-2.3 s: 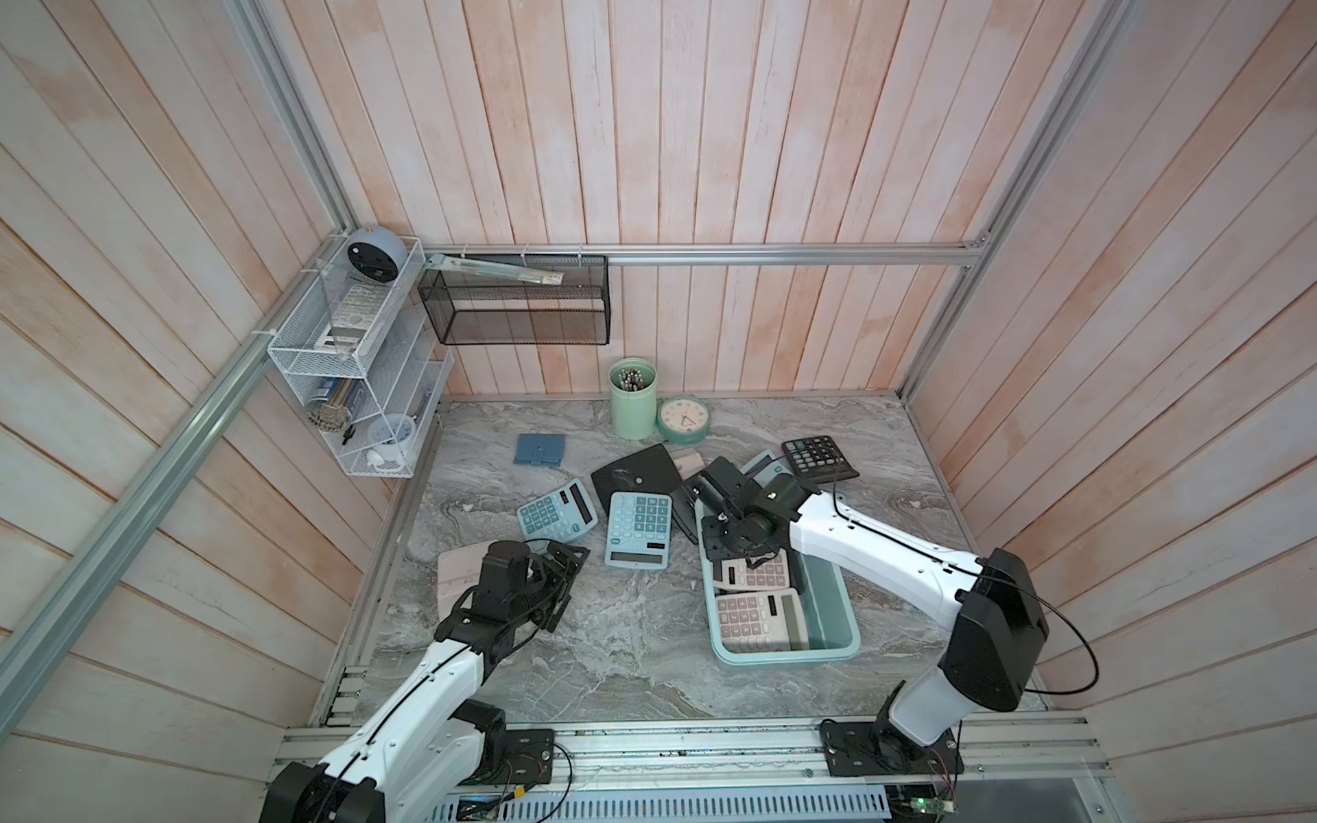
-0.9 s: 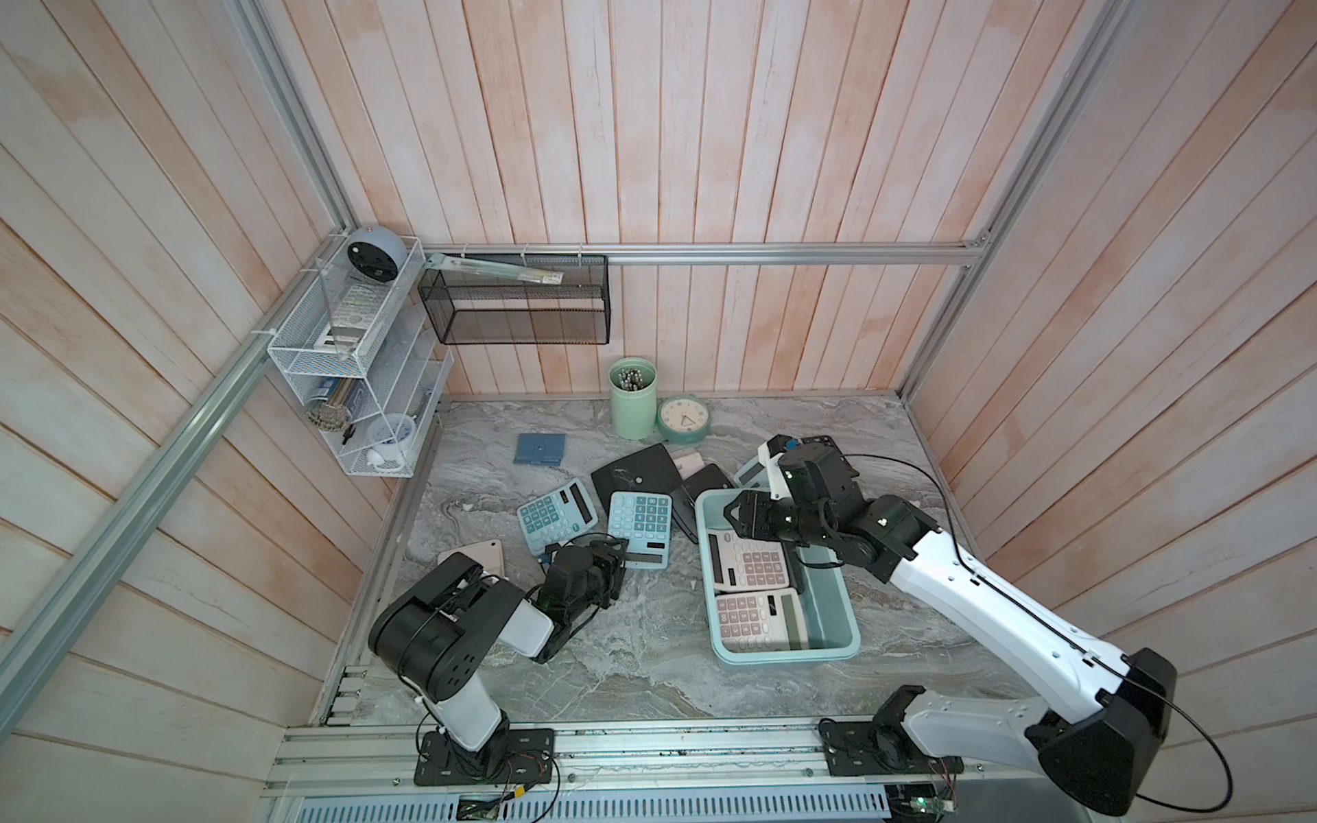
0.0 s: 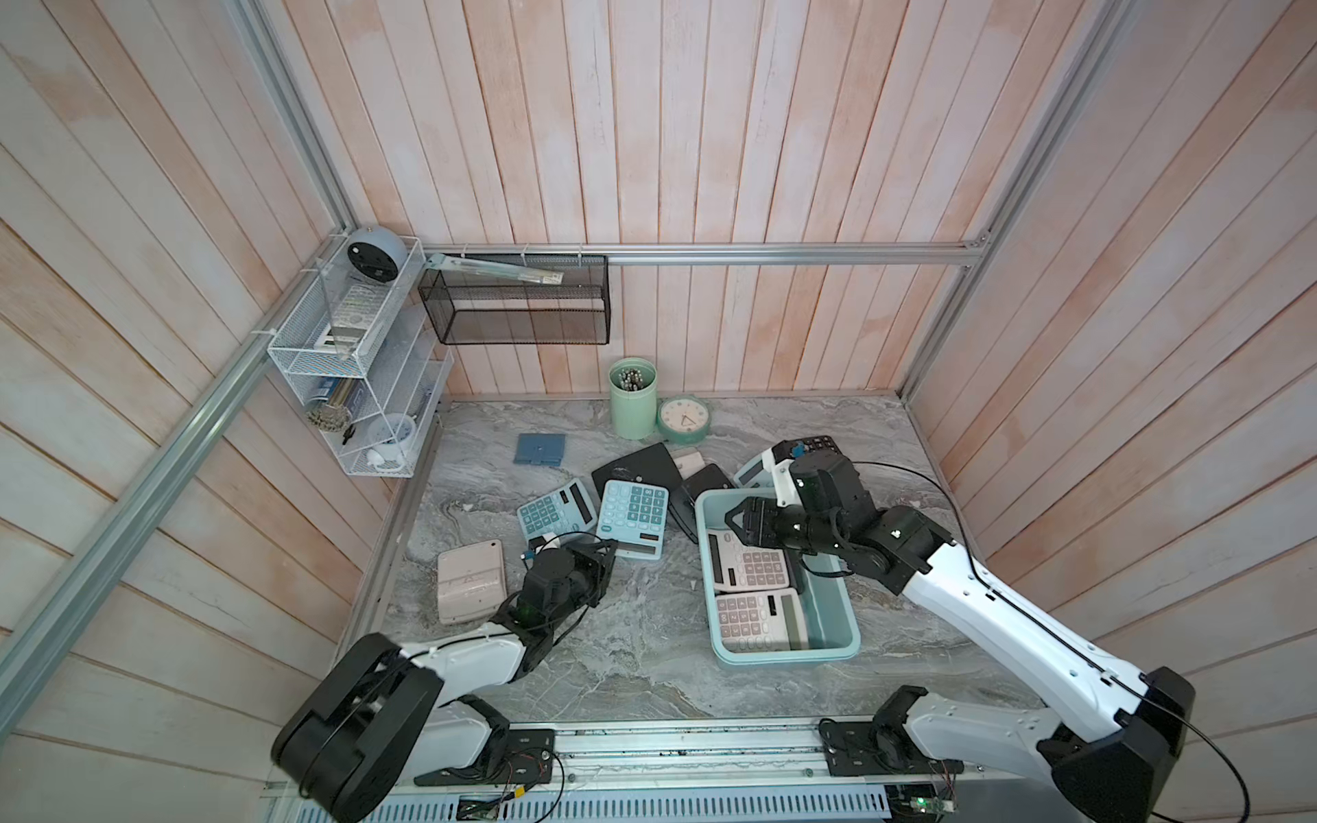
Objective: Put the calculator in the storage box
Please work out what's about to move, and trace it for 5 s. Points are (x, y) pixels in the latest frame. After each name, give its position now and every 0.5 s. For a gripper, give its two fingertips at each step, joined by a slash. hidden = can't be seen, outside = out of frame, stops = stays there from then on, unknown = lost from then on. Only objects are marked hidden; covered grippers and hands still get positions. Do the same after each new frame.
light blue calculator: (632, 518) (617, 498) (625, 508) (642, 521) (648, 523) (665, 522) (711, 519) (756, 551) (769, 598) (766, 613) (761, 619)
robot's left gripper: (614, 544)/(614, 544) (587, 522)/(587, 522) (594, 531)/(594, 531) (606, 536)/(606, 536) (611, 539)/(611, 539) (613, 539)/(613, 536) (591, 552)/(610, 518) (586, 563)/(614, 531) (590, 566)/(618, 534) (595, 567)/(624, 536) (598, 569)/(628, 538)
robot's right gripper: (726, 517)/(753, 520) (721, 509)/(746, 514) (713, 497)/(731, 504) (697, 483)/(708, 493) (667, 492)/(675, 499) (672, 495)/(674, 498) (740, 489)/(743, 491) (806, 551)/(813, 554) (792, 586)/(800, 589) (790, 595)/(807, 601) (822, 561)/(848, 570)

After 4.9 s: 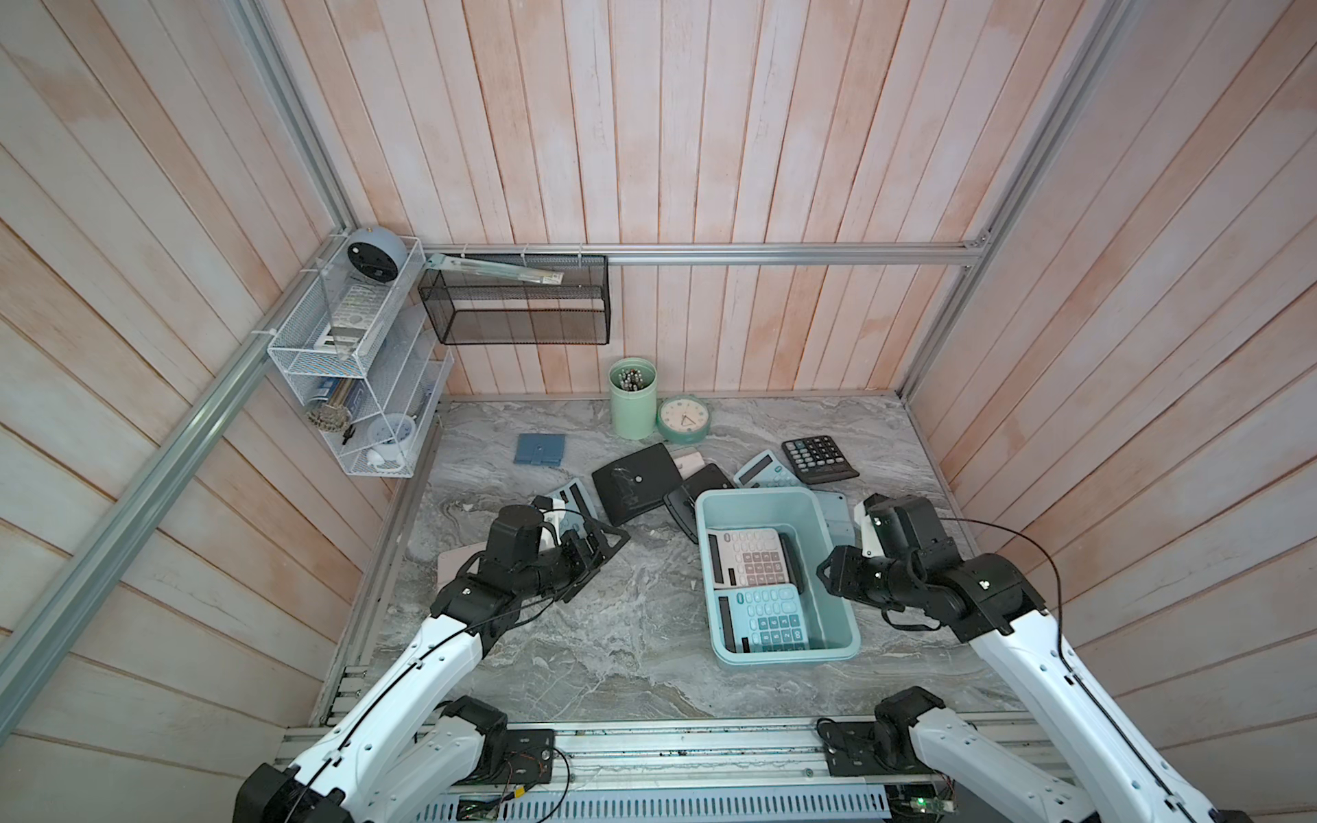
light blue calculator: (558, 516) (558, 516) (558, 516) (558, 516) (558, 516) (558, 516) (561, 515) (594, 501) (684, 487) (759, 517) (750, 546)
robot's left gripper: (599, 567)/(628, 536) (565, 560)/(604, 530) (505, 547)/(542, 509) (493, 538)/(524, 498) (506, 544)/(533, 506) (515, 535)/(536, 504) (524, 530)/(540, 503) (513, 514)/(537, 474) (550, 522)/(582, 486) (572, 548)/(608, 515) (575, 558)/(612, 525)
robot's right gripper: (819, 570)/(844, 578) (795, 520)/(816, 529) (690, 488)/(709, 491) (623, 484)/(642, 484) (589, 487)/(607, 486) (575, 501)/(593, 502) (575, 503)/(579, 504) (613, 484)/(618, 485) (727, 469)/(732, 471) (789, 519)/(795, 522) (776, 530)/(782, 531)

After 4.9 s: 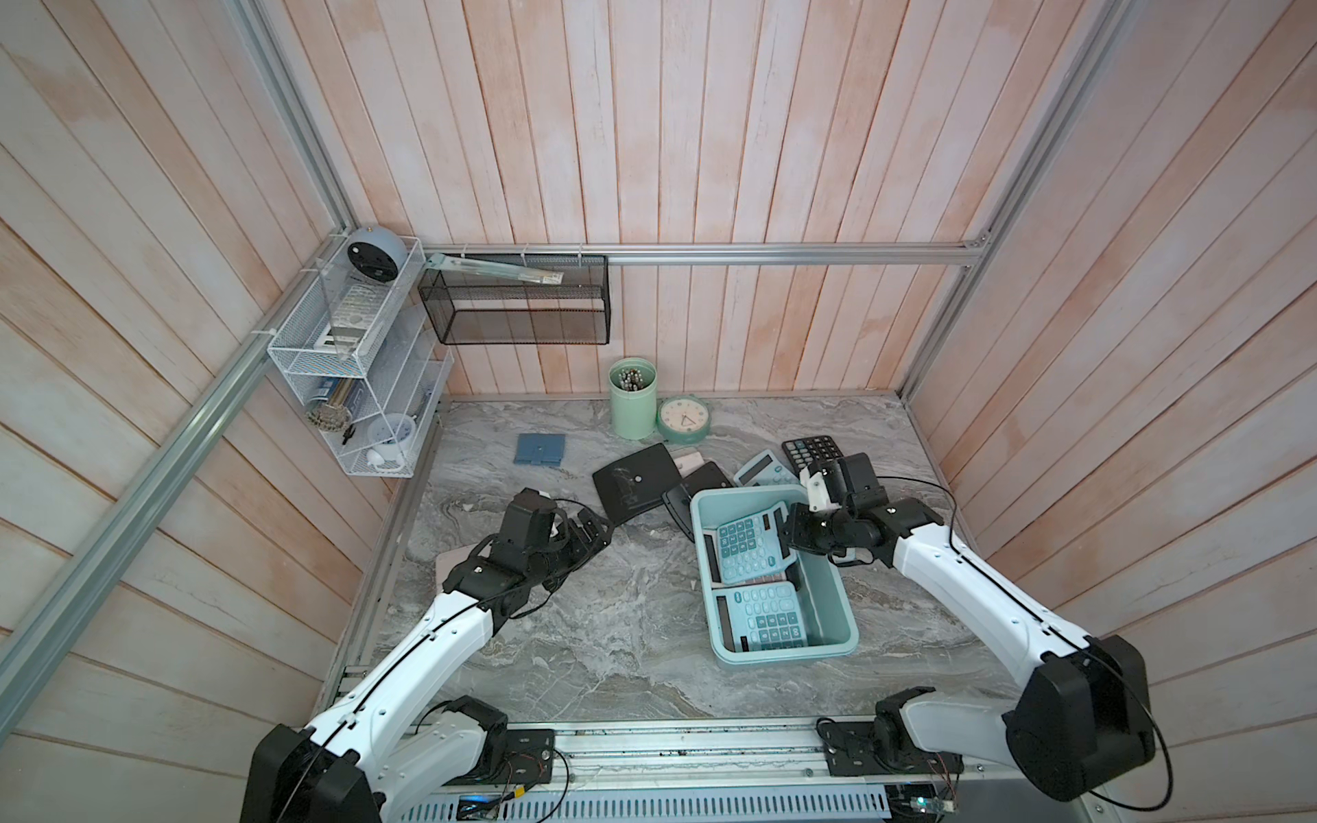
pink calculator: (471, 580) (471, 580) (471, 580) (471, 580) (483, 572) (500, 561) stops
robot's left gripper: (576, 558)/(612, 526) (563, 563)/(602, 530) (477, 586)/(517, 542) (419, 613)/(451, 560) (439, 602)/(469, 554) (499, 593)/(530, 550) (452, 555)/(485, 511) (444, 561)/(474, 516) (470, 597)/(491, 547) (484, 599)/(495, 551) (501, 581)/(504, 540)
robot's right gripper: (779, 532)/(785, 534) (782, 530)/(798, 532) (759, 510)/(782, 512) (677, 527)/(700, 523) (651, 532)/(674, 528) (643, 533)/(666, 530) (629, 532)/(652, 531) (609, 540)/(631, 538) (566, 515)/(587, 515) (536, 511)/(555, 512) (516, 531)/(534, 533)

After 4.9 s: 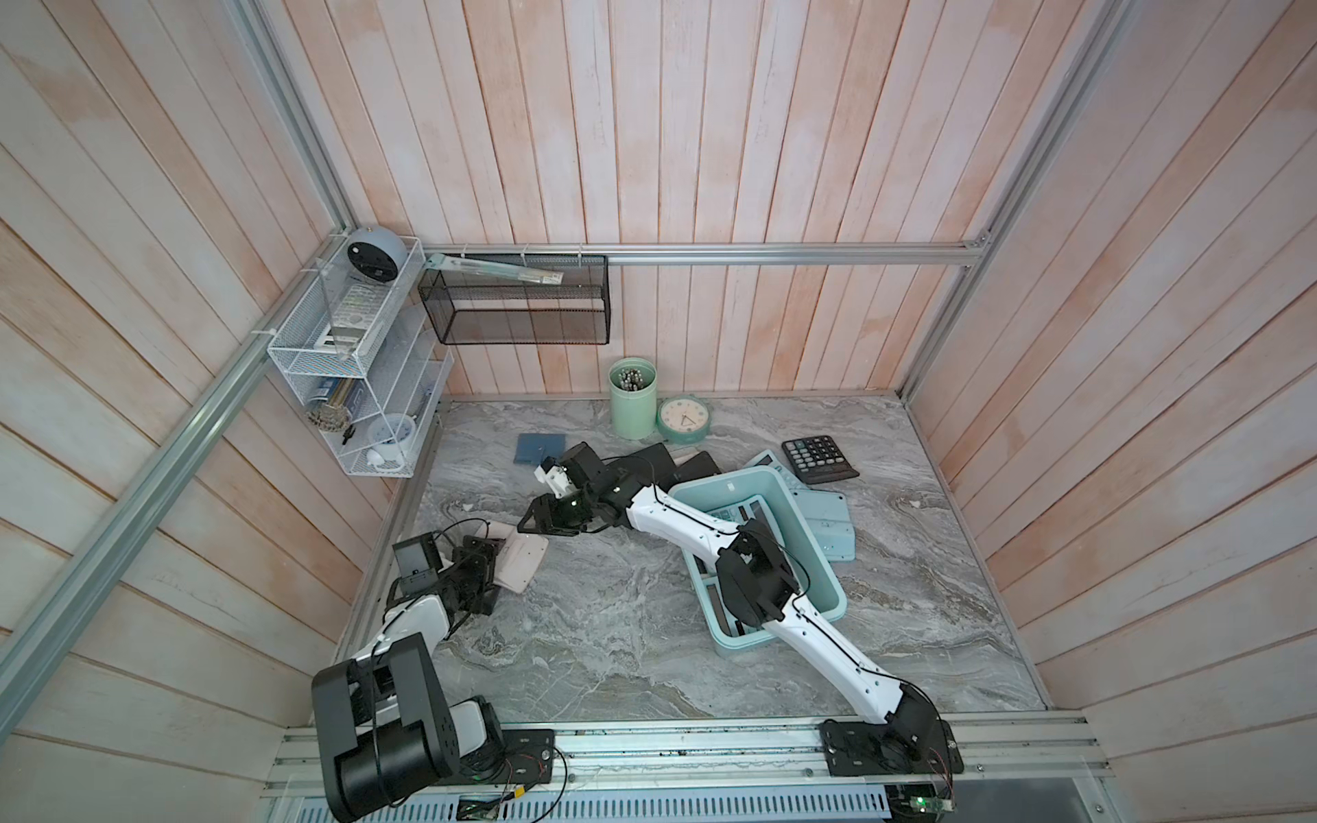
pink calculator: (504, 556) (508, 551) (510, 549) (524, 532) (537, 515) (563, 528) (582, 539) (586, 541) (586, 544) (603, 545) (686, 521)
robot's left gripper: (499, 583)/(503, 541) (505, 560)/(504, 536) (506, 557)/(506, 547) (508, 540)/(508, 530) (530, 516)/(529, 507) (562, 535)/(561, 525) (575, 543)/(574, 532) (575, 542)/(574, 532) (575, 543)/(574, 532) (578, 555)/(574, 515) (546, 529)/(553, 474)
robot's right gripper: (515, 530)/(534, 532) (528, 543)/(546, 545) (533, 538)/(552, 538) (561, 523)/(580, 515) (589, 554)/(612, 527) (590, 554)/(614, 515) (596, 549)/(621, 512) (604, 569)/(628, 532) (594, 554)/(606, 535) (601, 552)/(606, 546) (664, 502)/(671, 497)

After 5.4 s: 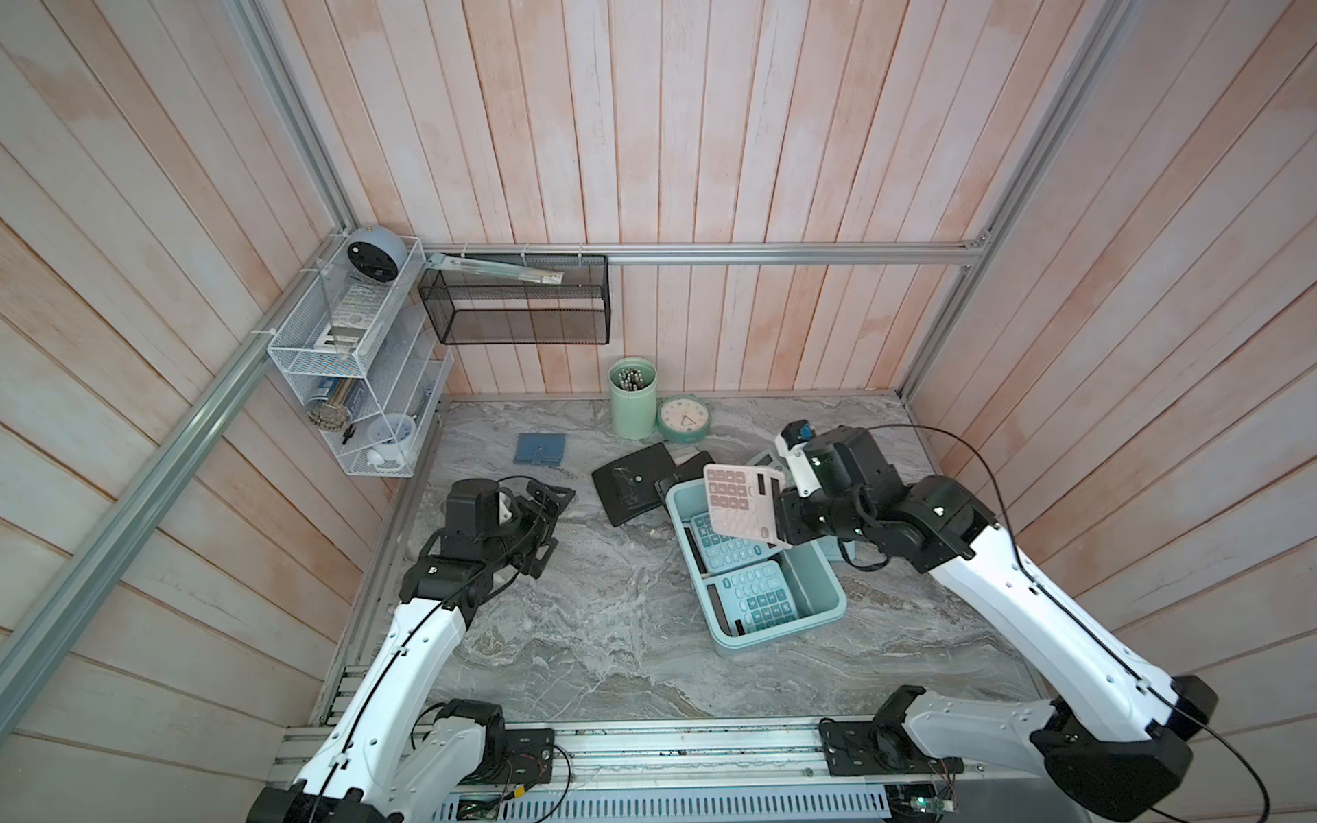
pink calculator: (747, 504) (785, 553) (764, 588) (762, 595) (763, 597) (762, 597) (754, 597) (748, 590) (768, 586) (772, 592) (761, 598)
robot's left gripper: (556, 540)/(573, 492) (580, 544)/(607, 505) (584, 545)/(612, 508) (584, 549)/(614, 511) (601, 553)/(635, 519) stops
robot's right gripper: (776, 507)/(784, 505) (818, 562)/(826, 561) (783, 581)/(790, 580) (795, 584)/(816, 579) (791, 559)/(817, 554) (780, 580)/(808, 575) (771, 584)/(786, 582) (768, 568)/(774, 568) (801, 566)/(808, 568) (799, 570)/(806, 572) (787, 574)/(794, 575)

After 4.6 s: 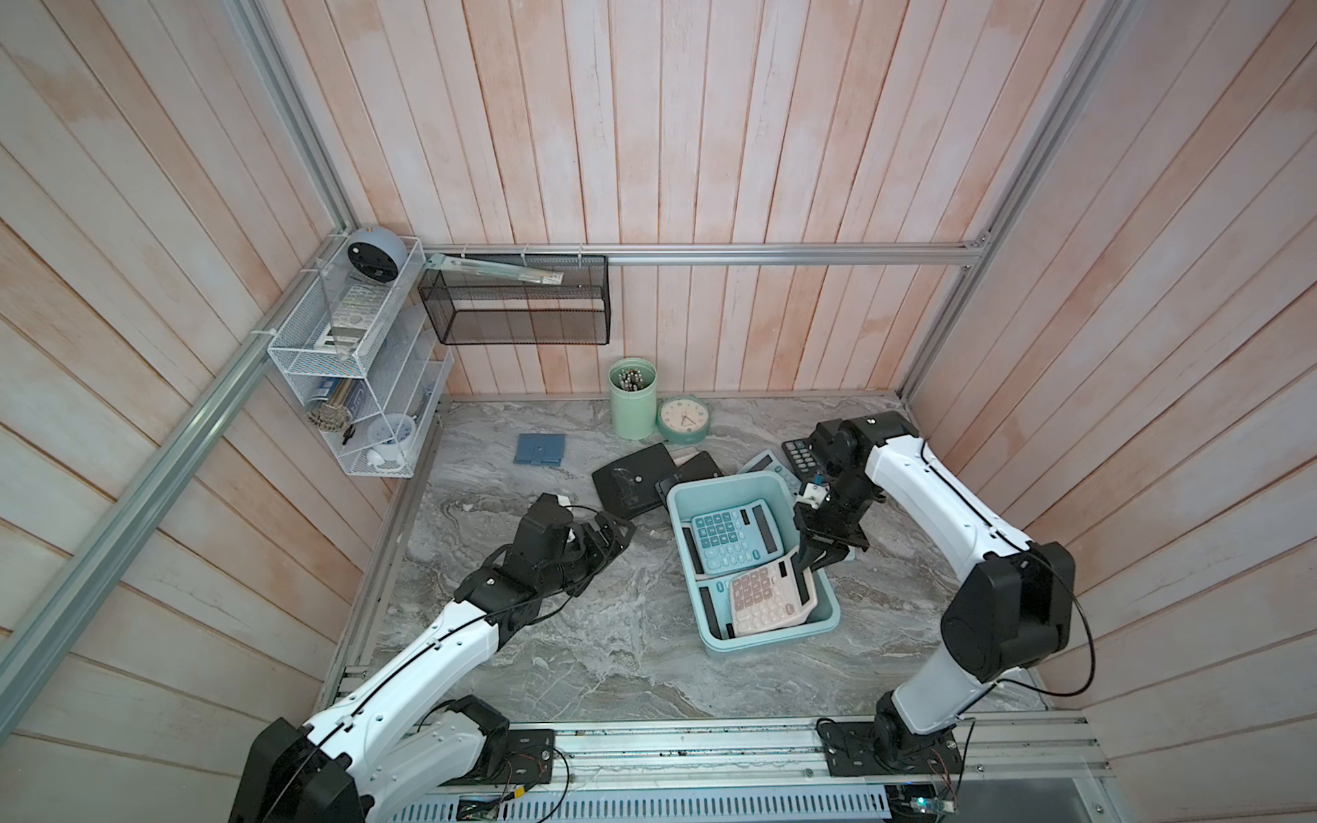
light blue calculator: (747, 605) (747, 605) (747, 605) (753, 607) (753, 607) (710, 615) (695, 619) stops
light blue calculator: (735, 535) (735, 537) (735, 537) (739, 537) (739, 537) (702, 545) (685, 549) stops
pink calculator: (772, 595) (757, 599) (768, 595) (772, 597) (772, 597) (728, 607) (711, 612) stops
teal storage box: (753, 562) (753, 562) (753, 562) (757, 564) (757, 564) (716, 570) (699, 575) stops
robot's left gripper: (601, 560)/(634, 527) (602, 560)/(634, 527) (602, 564)/(636, 530) (616, 567)/(654, 537) (628, 569)/(667, 540) (612, 552)/(648, 520) (576, 565)/(614, 532) (552, 529)/(590, 495) (566, 535)/(603, 502) (580, 555)/(619, 524) (588, 556)/(626, 525)
robot's right gripper: (798, 570)/(805, 572) (786, 575)/(793, 576) (792, 570)/(805, 570) (798, 557)/(827, 557) (804, 549)/(833, 553) (740, 563)/(765, 565) (770, 524)/(797, 533) (837, 496)/(863, 518) (834, 479)/(849, 502) (732, 495)/(753, 500) (686, 548)/(704, 546)

